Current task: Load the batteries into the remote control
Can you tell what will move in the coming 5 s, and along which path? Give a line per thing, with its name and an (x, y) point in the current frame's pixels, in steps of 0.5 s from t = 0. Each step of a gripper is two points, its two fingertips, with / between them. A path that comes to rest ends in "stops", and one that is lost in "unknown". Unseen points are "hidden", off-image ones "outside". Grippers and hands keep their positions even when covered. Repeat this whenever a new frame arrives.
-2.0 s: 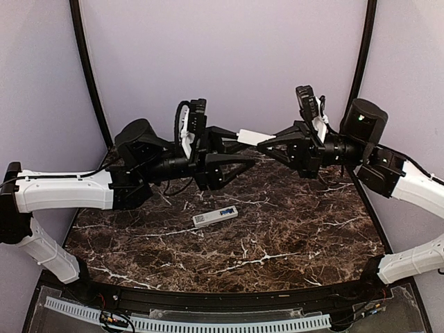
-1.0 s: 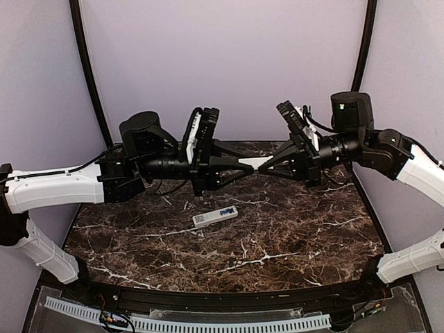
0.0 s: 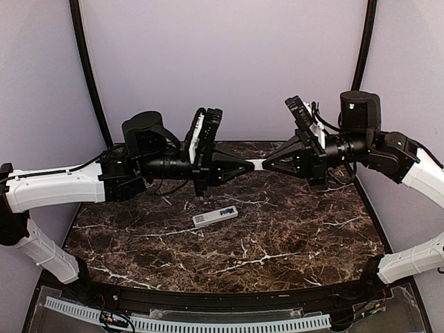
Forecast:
white remote control: (215, 216) (215, 216) (215, 216) (215, 216) (215, 216) (229, 230) (239, 241) (242, 245) stops
white battery cover: (256, 164) (257, 161) (269, 178) (267, 192) (265, 198) (268, 213) (266, 224) (262, 233) (259, 235) (257, 239) (257, 242)
robot's left gripper: (253, 165)/(253, 166) (246, 150)/(251, 177) (203, 176)/(219, 199) (199, 202)/(207, 223) (208, 214)/(211, 224) (218, 224)/(220, 232) (235, 239)/(235, 254) (228, 237)/(228, 255) (227, 240)/(227, 255) stops
robot's right gripper: (263, 165)/(263, 164) (262, 162)/(262, 162) (274, 176)/(274, 176) (270, 190)/(270, 190) (267, 192)/(267, 192) (271, 209)/(271, 210) (273, 222)/(273, 222) (265, 231)/(265, 231) (262, 233)/(262, 233) (262, 237)/(262, 237) (261, 239)/(261, 239)

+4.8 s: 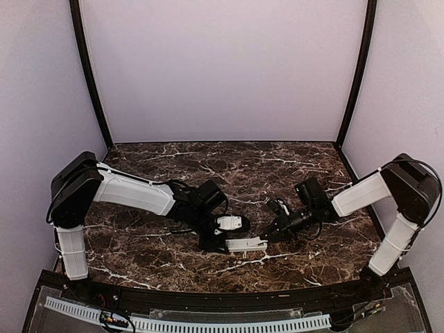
robot's left gripper: (227, 242)/(227, 253) (227, 242)/(228, 254) (247, 233)/(248, 248) (251, 238)/(252, 251) (253, 240)/(254, 249) (253, 240)/(254, 249) (254, 240)/(254, 249) (254, 240)/(254, 249) (254, 240)/(254, 249) (254, 240)/(254, 249) (252, 241)/(251, 254)
robot's right gripper: (261, 238)/(261, 238) (261, 240)/(261, 240) (261, 241)/(261, 241) (260, 241)/(260, 241) (260, 241)/(261, 241) (260, 240)/(261, 241) (260, 238)/(263, 240) (261, 236)/(265, 238) (264, 238)/(268, 240) stops

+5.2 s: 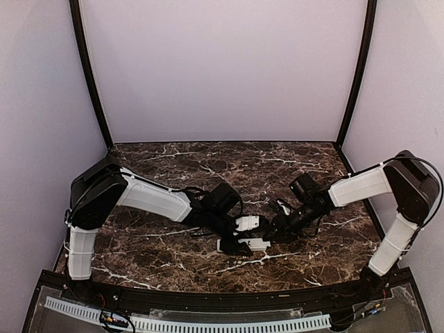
robot's left gripper: (252, 240)/(251, 255) (233, 239)/(233, 255) (220, 239)/(221, 254) (220, 240)/(221, 253) (220, 240)/(221, 253) (220, 242)/(221, 252) stops
robot's right gripper: (264, 239)/(271, 242) (269, 227)/(276, 228) (272, 230)/(272, 230) (257, 241)/(257, 241) (257, 243)/(257, 243) (255, 230)/(255, 230) (281, 235)/(281, 235) (278, 245)/(278, 245) (273, 245)/(274, 245) (272, 245)/(272, 245) (282, 241)/(282, 241)

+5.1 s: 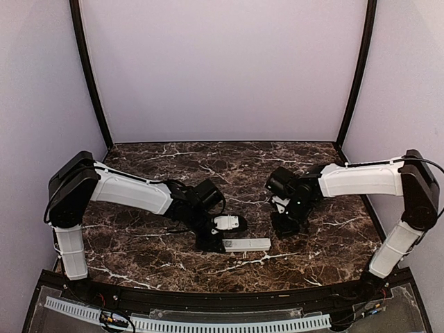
robot's left gripper: (223, 243)/(224, 252) (223, 243)/(224, 252) (223, 243)/(224, 252) (223, 243)/(224, 252) (223, 243)/(224, 252) (224, 243)/(224, 252) (223, 243)/(223, 253) (224, 241)/(224, 255) (214, 222)/(216, 246) (175, 168)/(193, 181) (174, 171)/(192, 183)
robot's right gripper: (279, 237)/(279, 237) (256, 233)/(256, 233) (254, 242)/(254, 242) (258, 234)/(258, 234) (280, 245)/(280, 245) (277, 245)/(277, 245) (271, 246)/(271, 246) (279, 242)/(282, 241) (254, 222)/(268, 207) (230, 252)/(236, 232) (230, 248)/(232, 240)

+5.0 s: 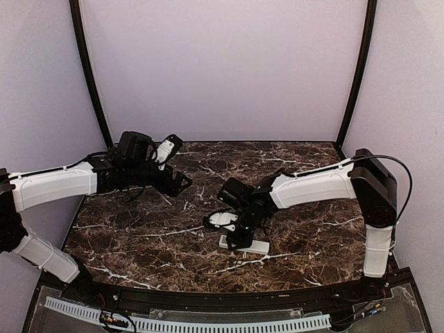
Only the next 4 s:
white remote control: (244, 245) (237, 173) (235, 121) (231, 123) (219, 140) (206, 164) (198, 190) stops
white battery cover: (259, 246) (251, 186) (242, 144) (241, 140) hidden hidden hidden hidden hidden
robot's left gripper: (173, 171)/(192, 183) (188, 160)/(198, 177) (226, 126)/(225, 145) (241, 120)/(241, 133) (239, 130)/(242, 135) (199, 182)/(208, 183) (192, 193)/(201, 195) (185, 192)/(202, 195) (106, 160)/(129, 155)
robot's right gripper: (231, 248)/(233, 240) (223, 167)/(226, 160) (230, 104)/(230, 97) (230, 104)/(229, 97) (228, 111)/(234, 101) (250, 134)/(272, 129) (254, 164)/(277, 159) (271, 161)/(294, 160) (331, 162)/(351, 168)

